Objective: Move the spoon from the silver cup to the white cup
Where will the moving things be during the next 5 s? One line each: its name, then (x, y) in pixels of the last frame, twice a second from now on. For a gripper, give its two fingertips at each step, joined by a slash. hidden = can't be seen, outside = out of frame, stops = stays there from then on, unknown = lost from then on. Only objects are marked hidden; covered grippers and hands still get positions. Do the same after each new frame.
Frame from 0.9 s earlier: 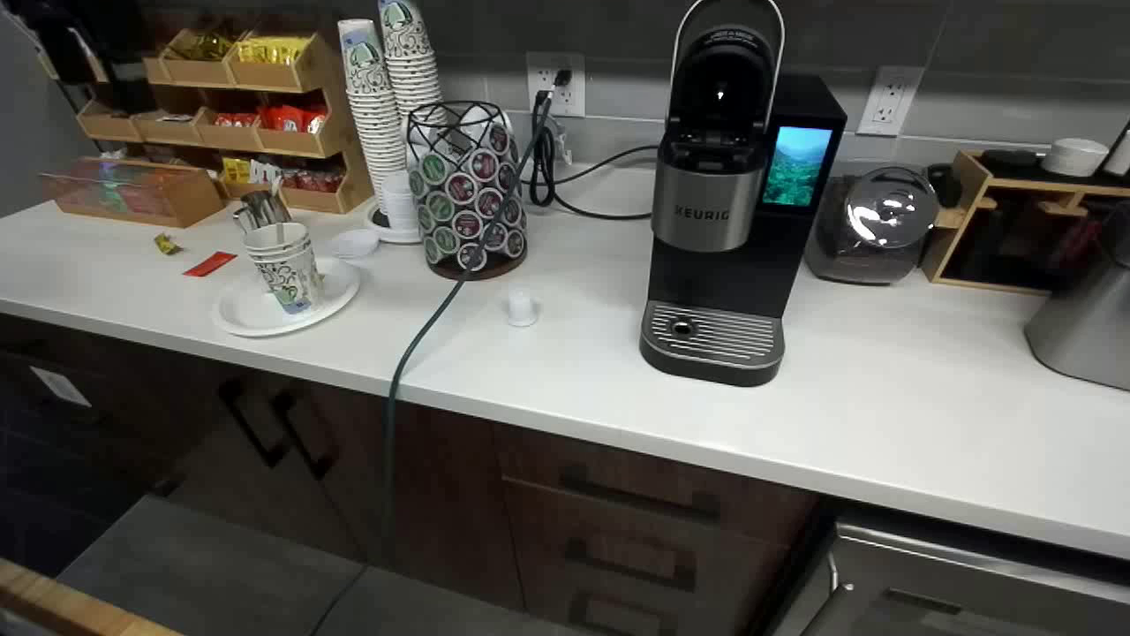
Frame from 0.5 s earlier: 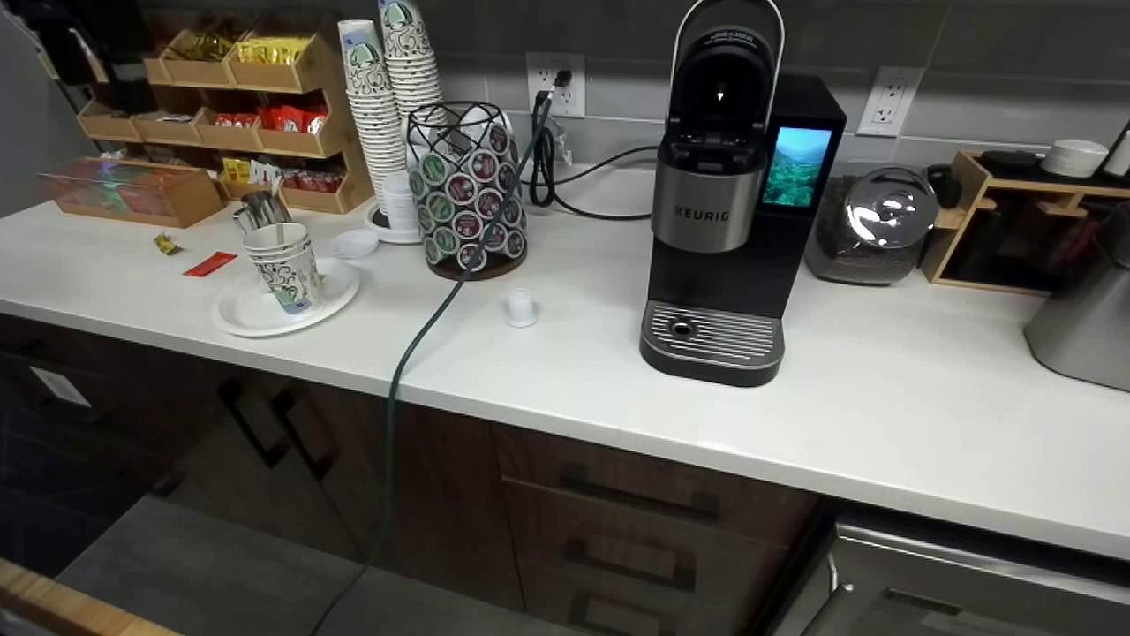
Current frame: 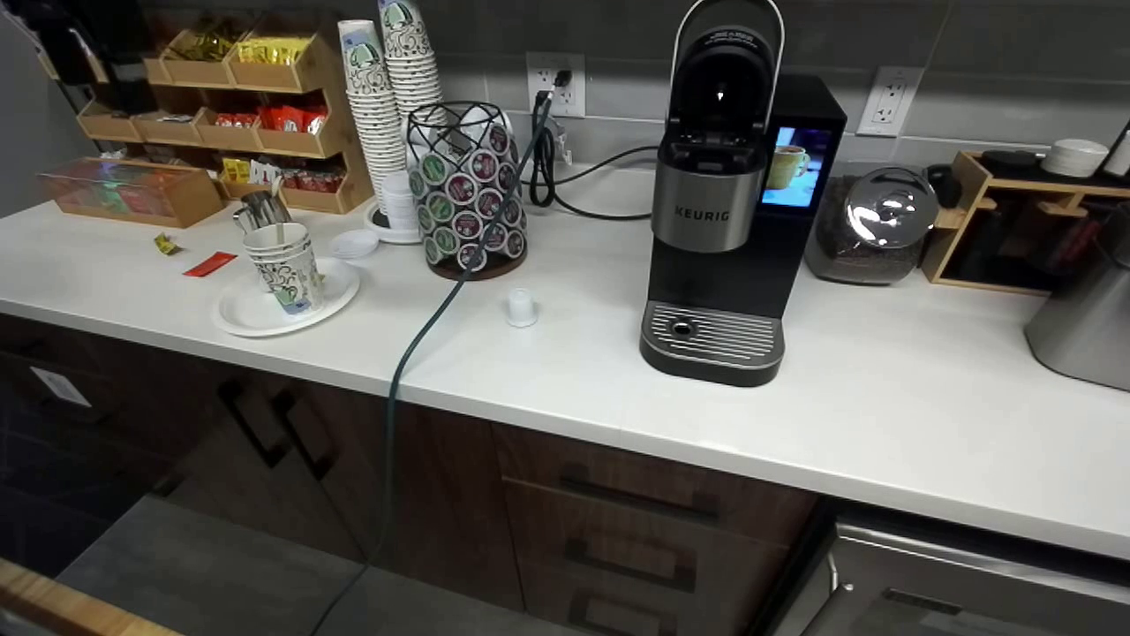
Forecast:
gripper: (143, 112)/(84, 87) (143, 112)/(84, 87) (143, 112)/(84, 87) (143, 112)/(84, 87) (143, 112)/(84, 87) (145, 112)/(87, 85) (178, 110)/(131, 75) (107, 104)/(45, 83) (108, 118)/(42, 102) (172, 94)/(115, 78) (223, 152)/(172, 139)

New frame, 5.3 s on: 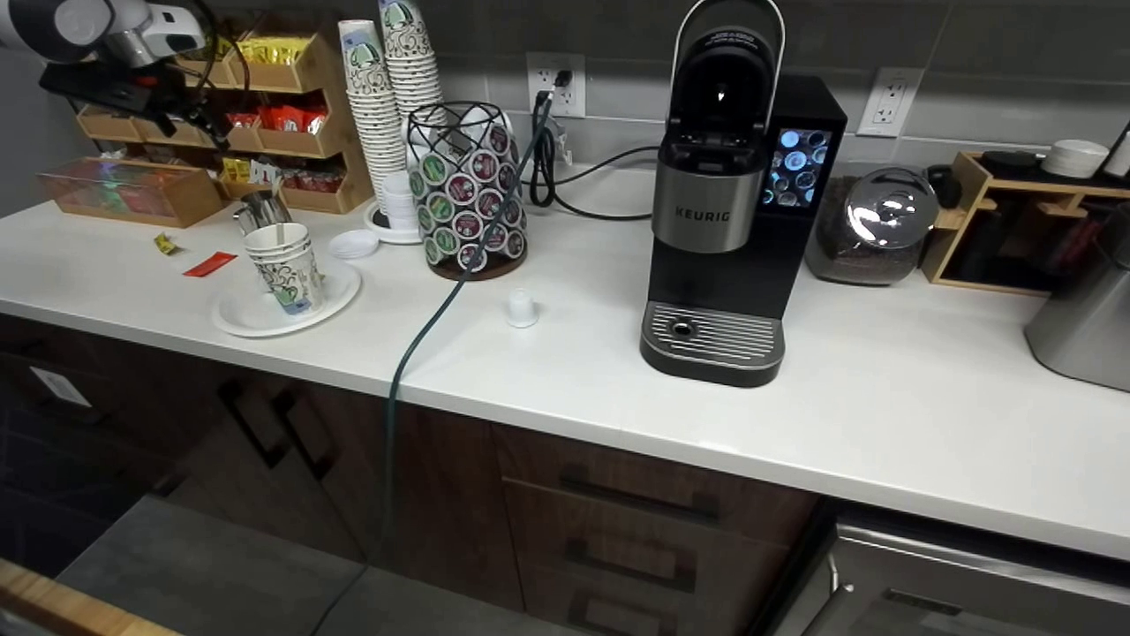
white plastic spoon: (274, 203) (274, 203) (274, 203) (274, 203) (274, 203) (260, 180) (246, 157) (223, 147) (234, 164) (249, 180) (263, 193)
gripper: (224, 148)/(173, 135) (236, 157)/(187, 142) (272, 180)/(226, 159) (288, 187)/(245, 165) (274, 188)/(253, 178) (276, 181)/(273, 179) (249, 129)/(245, 128) (222, 108)/(218, 106) (229, 112)/(225, 110) (246, 150)/(242, 148) (257, 154)/(243, 146)

